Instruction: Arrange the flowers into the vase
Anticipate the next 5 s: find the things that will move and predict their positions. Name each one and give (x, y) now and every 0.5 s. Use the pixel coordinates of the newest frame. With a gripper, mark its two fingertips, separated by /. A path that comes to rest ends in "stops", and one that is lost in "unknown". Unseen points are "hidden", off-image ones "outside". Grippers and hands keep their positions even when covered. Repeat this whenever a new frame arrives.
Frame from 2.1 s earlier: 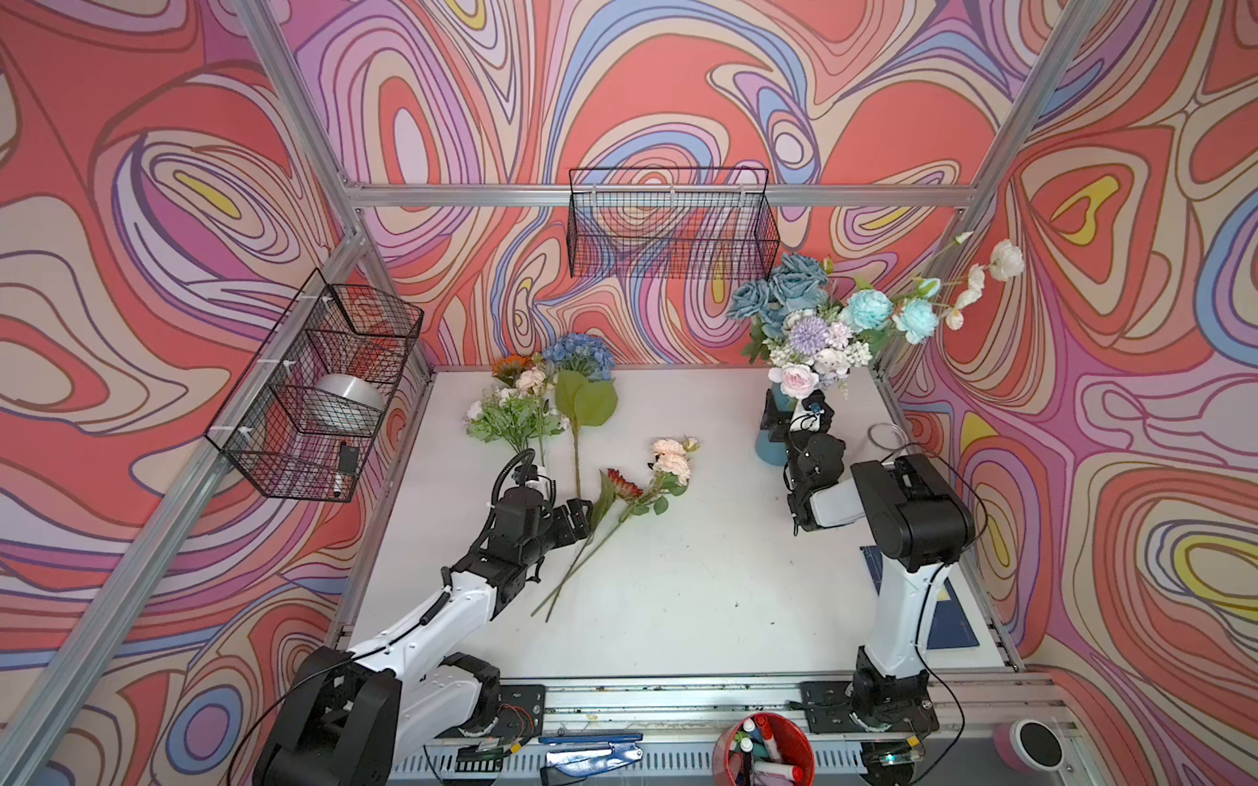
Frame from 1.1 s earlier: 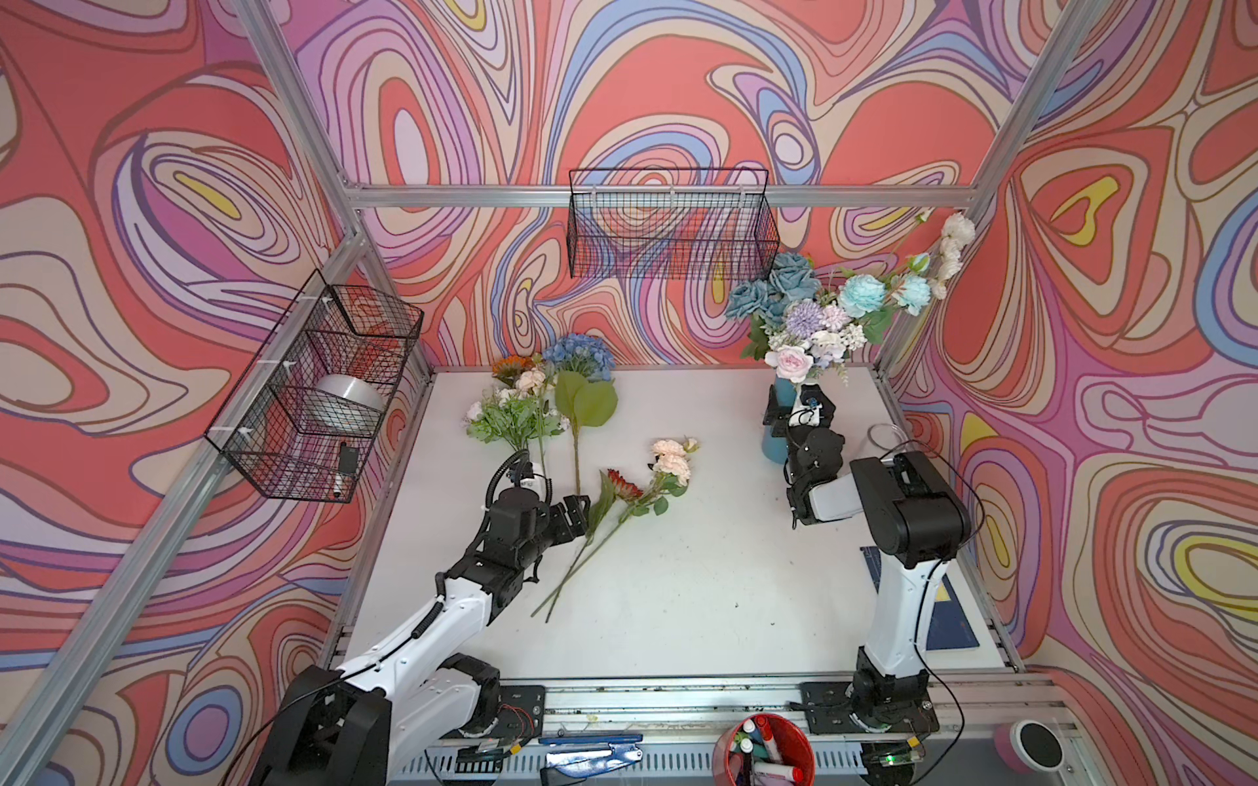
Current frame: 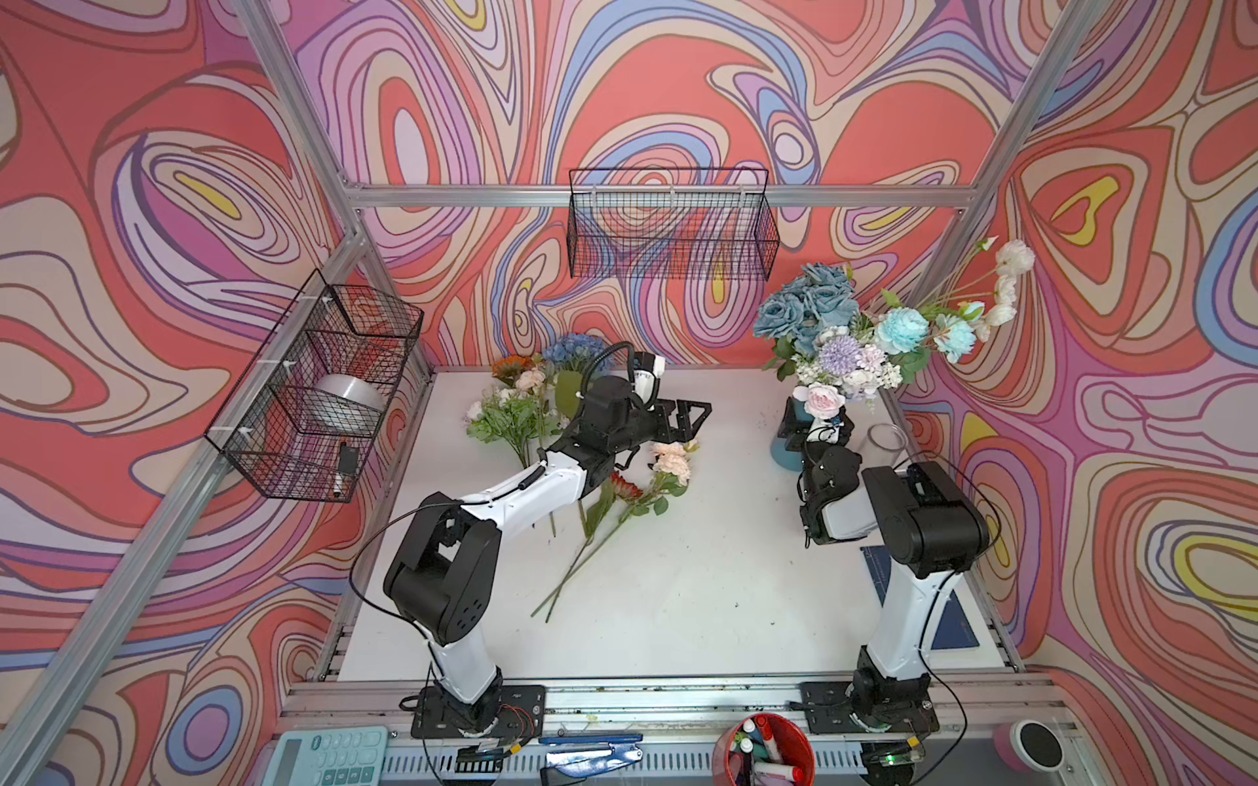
robot's left gripper: (676, 404)/(710, 408) (677, 403)/(711, 407) (663, 417)/(698, 420) (652, 427)/(685, 429) (627, 431)/(660, 429) (610, 442)/(643, 439) stops
robot's right gripper: (789, 400)/(830, 403) (783, 414)/(830, 417) (778, 421)/(826, 425) (778, 451)/(804, 463) (774, 471)/(793, 484) (780, 461)/(796, 475) (780, 445)/(797, 459) (771, 454)/(808, 479) (809, 471)/(856, 496) (850, 451)/(905, 473) (862, 430)/(914, 453)

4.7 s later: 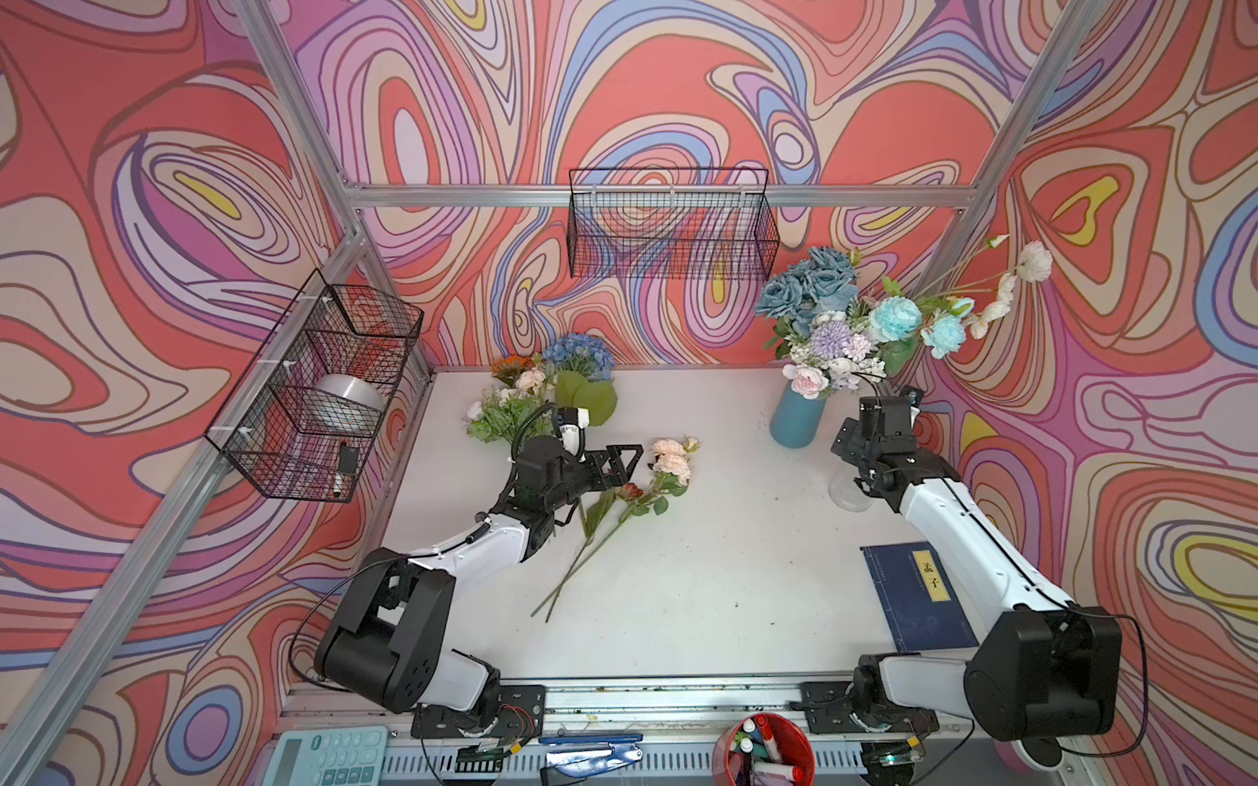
clear glass vase: (867, 468) (867, 468) (857, 474) (763, 492) (712, 494) (702, 495) stops
blue hydrangea stem: (582, 399) (582, 399) (582, 399) (582, 399) (582, 399) (582, 399) (582, 399) (580, 398) (568, 390) (537, 357) (546, 317)
robot's left gripper: (609, 454)/(641, 449) (603, 453)/(637, 449) (587, 456)/(622, 451) (557, 475)/(593, 465) (545, 500)/(576, 489) (556, 478)/(587, 467) (568, 467)/(596, 457) (576, 476)/(586, 473) (578, 479)/(581, 478) (556, 467)/(559, 466) (571, 447)/(574, 447)
robot's right gripper: (855, 435)/(908, 457) (861, 430)/(908, 451) (860, 440)/(895, 456) (756, 460)/(792, 462) (693, 467)/(727, 459) (681, 467)/(723, 457) (686, 425)/(737, 415) (721, 413)/(772, 411) (726, 420)/(777, 421) (705, 417)/(747, 414) (623, 427)/(645, 412)

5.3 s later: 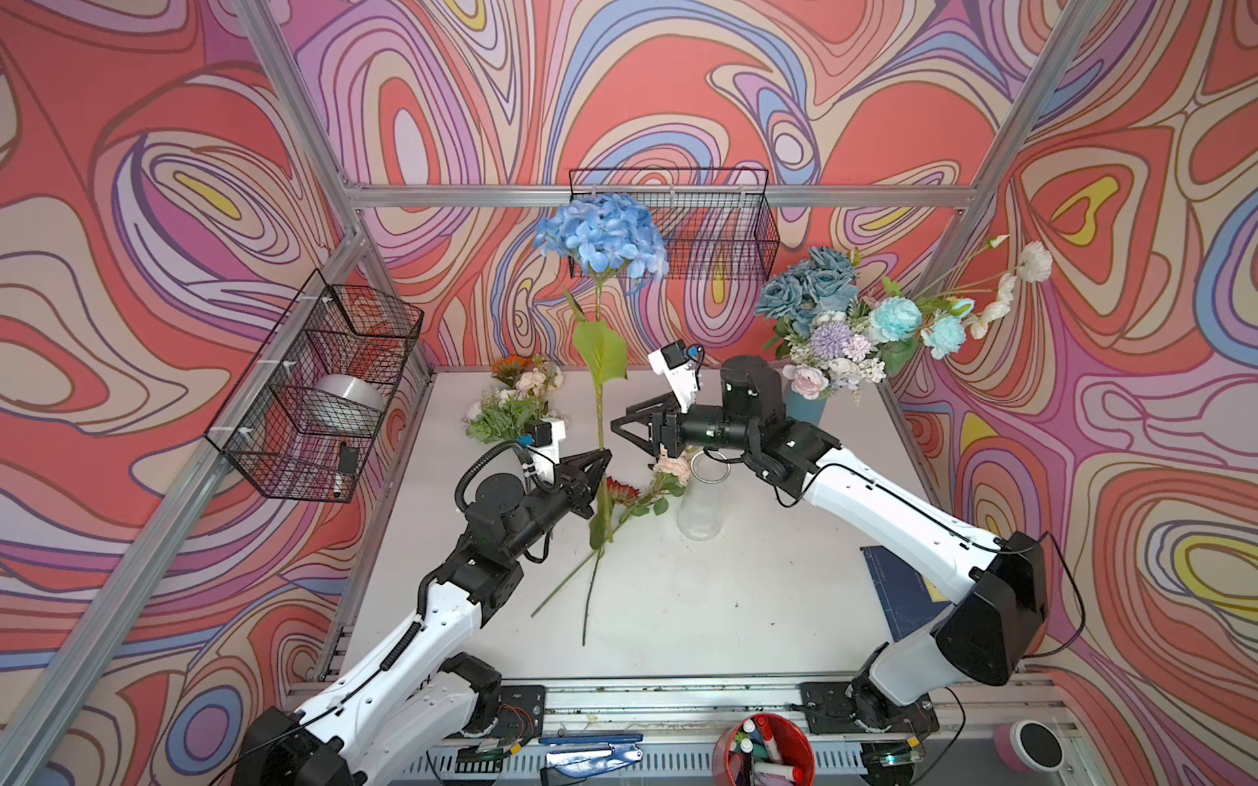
blue hydrangea stem: (600, 307) (621, 310) (640, 298) (688, 263) (773, 249) (742, 310) (716, 352) (707, 373) stops
robot's left gripper: (606, 451)/(608, 452) (622, 457)/(625, 459) (603, 445)/(636, 460) (545, 459)/(590, 452) (540, 484)/(582, 469) (548, 482)/(591, 468) (551, 482)/(593, 469) (549, 508)/(589, 499) (550, 553)/(579, 550) (559, 565)/(587, 565) (574, 566)/(589, 567)
robot's right gripper: (612, 425)/(627, 412) (611, 419)/(615, 416) (614, 424)/(615, 423) (662, 390)/(665, 389) (735, 355)/(739, 354) (723, 399)/(727, 399) (706, 433)/(709, 433) (699, 441)/(727, 434) (714, 422)/(749, 417) (723, 425)/(758, 421) (733, 425)/(770, 422)

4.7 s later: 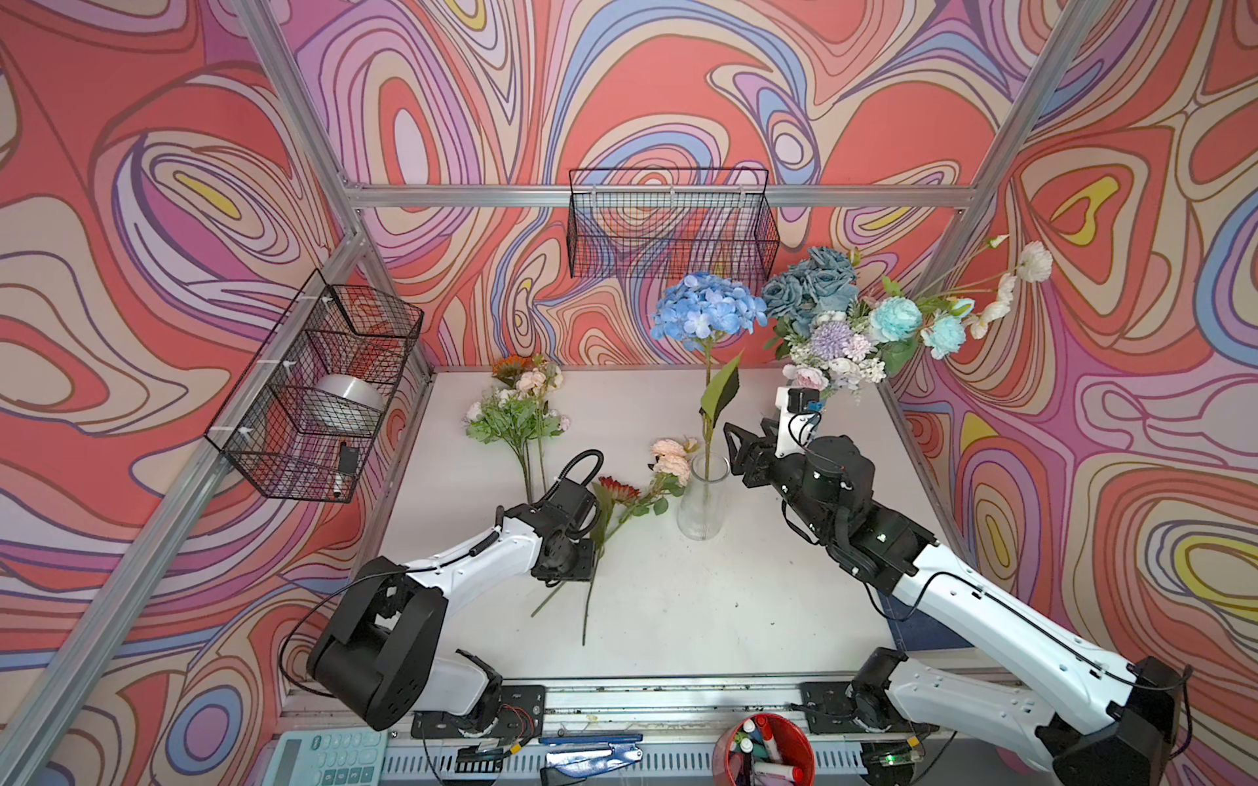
peach rose stem: (635, 503) (626, 492) (618, 481) (631, 462) (624, 447) (618, 437) (619, 417) (615, 410) (611, 409) (610, 409) (615, 395)
red flower stem: (601, 536) (595, 530) (588, 523) (596, 514) (602, 504) (601, 495) (588, 489) (579, 487) stops
robot's left gripper: (562, 569)/(590, 570) (585, 567)/(593, 569) (595, 559)/(597, 560) (609, 534)/(611, 534) (641, 519)/(643, 518) (643, 506)/(644, 505) (640, 497)/(641, 497) (633, 509)/(635, 509) (629, 508)/(631, 508) (628, 507)/(630, 508) (610, 510)/(643, 512)
robot's right gripper: (726, 426)/(762, 422) (738, 422)/(775, 420) (742, 422)/(779, 420) (747, 419)/(784, 418) (743, 426)/(778, 421) (730, 426)/(764, 418) (710, 423)/(738, 415) (642, 458)/(664, 447) (614, 465)/(629, 460) stops

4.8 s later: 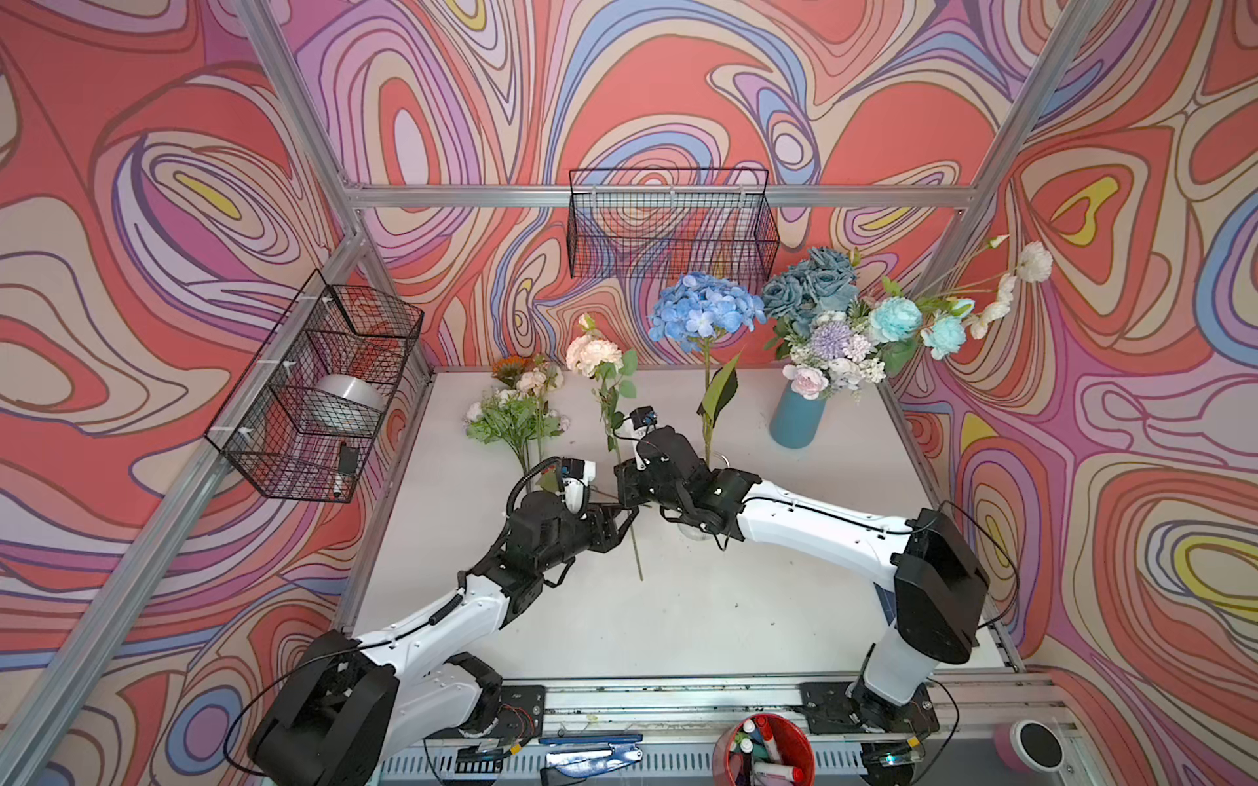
blue hydrangea stem: (710, 365) (710, 365) (710, 365) (710, 365) (710, 365) (720, 365) (741, 377) (731, 377) stops
peach rose stem: (607, 409) (631, 368) (655, 327) (674, 298) (673, 315) (676, 354) (688, 391) (686, 405) (682, 417) stops
red flower stem: (574, 487) (580, 503) (585, 518) (590, 531) stops
robot's left gripper: (621, 507)/(638, 509) (587, 515)/(620, 506) (596, 492)/(629, 481) (635, 474)/(670, 480) (622, 482)/(659, 487) (612, 478)/(652, 481) (595, 493)/(636, 489) (572, 492)/(614, 483) (521, 489)/(560, 469) (503, 510)/(539, 484) (505, 511)/(542, 486)
robot's right gripper: (616, 469)/(618, 468) (639, 464)/(642, 463) (666, 440)/(669, 439) (684, 390)/(687, 388) (670, 381)/(673, 379) (685, 433)/(688, 432) (690, 453)/(706, 446) (695, 449)/(721, 435) (621, 511)/(642, 489) (591, 544)/(609, 524) (591, 549)/(606, 532)

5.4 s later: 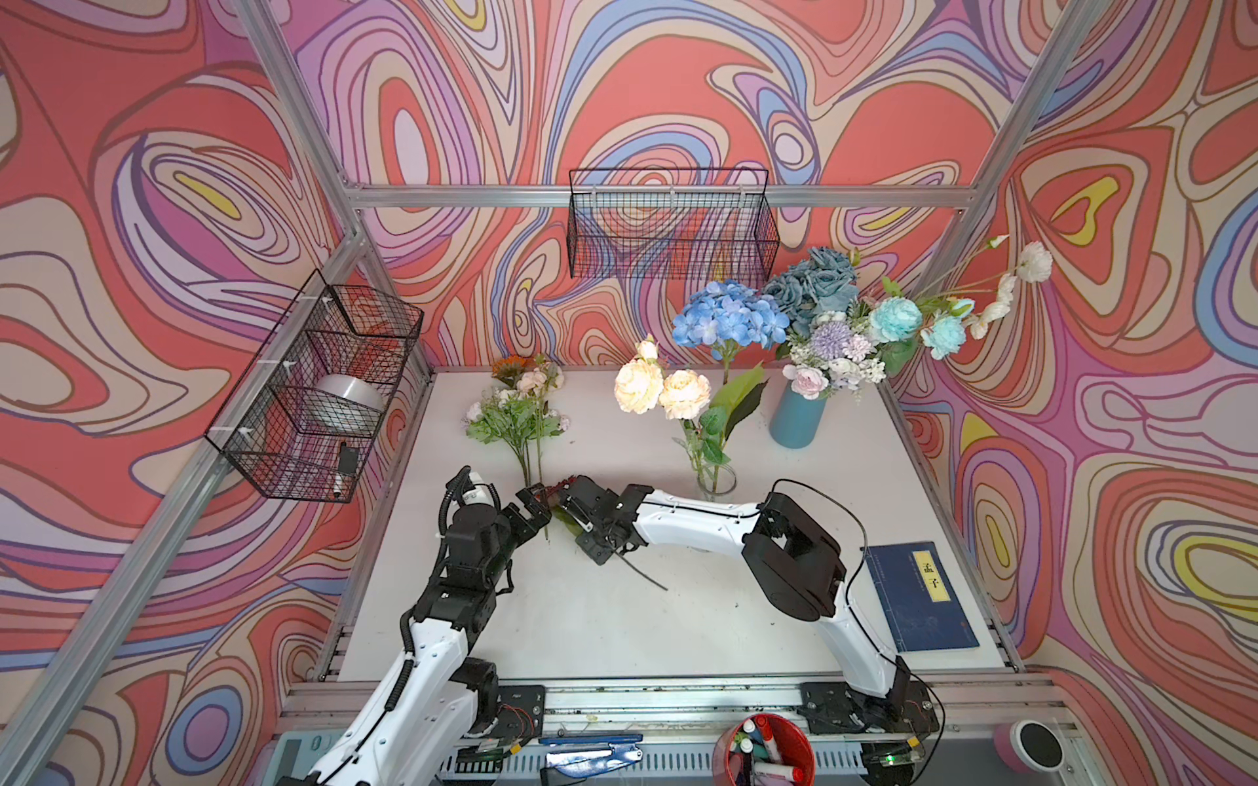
red flower stem: (592, 527) (596, 525) (596, 485) (650, 436) (736, 385) (794, 365) (766, 392) (753, 410) (745, 421) stops
robot's left gripper: (505, 511)/(542, 486) (479, 511)/(510, 479) (488, 518)/(512, 484) (549, 509)/(583, 494) (619, 503)/(661, 512) (639, 497)/(681, 513) (641, 494)/(683, 510) (642, 494)/(685, 510) (642, 494)/(685, 509) (612, 470)/(656, 477) (604, 475)/(648, 481)
robot's right gripper: (598, 538)/(599, 536) (605, 539)/(607, 537) (612, 510)/(614, 507) (643, 472)/(644, 470) (722, 424)/(725, 422) (770, 393)/(773, 393) (745, 414)/(748, 414) (734, 437)/(745, 435) (729, 475)/(767, 461) (707, 519)/(746, 498) (696, 518)/(733, 497)

